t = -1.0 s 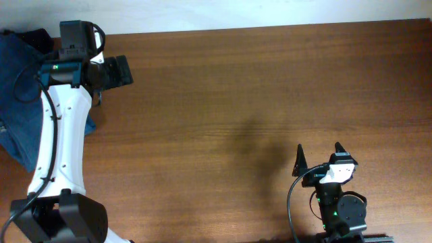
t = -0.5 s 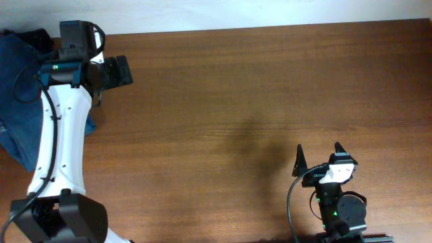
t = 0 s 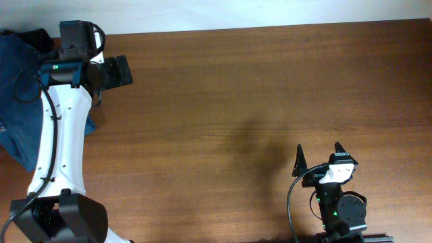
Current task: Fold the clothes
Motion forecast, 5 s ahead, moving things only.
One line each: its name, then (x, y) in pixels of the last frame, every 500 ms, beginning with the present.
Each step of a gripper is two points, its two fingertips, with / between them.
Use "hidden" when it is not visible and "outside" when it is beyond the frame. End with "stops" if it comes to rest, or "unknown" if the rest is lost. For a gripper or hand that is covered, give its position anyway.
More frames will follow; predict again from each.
robot's left gripper: (90, 81)/(125, 72) (67, 81)/(111, 71) (81, 148)/(123, 139) (99, 140)/(138, 138) (108, 152)/(144, 150) (109, 157)/(145, 156) stops

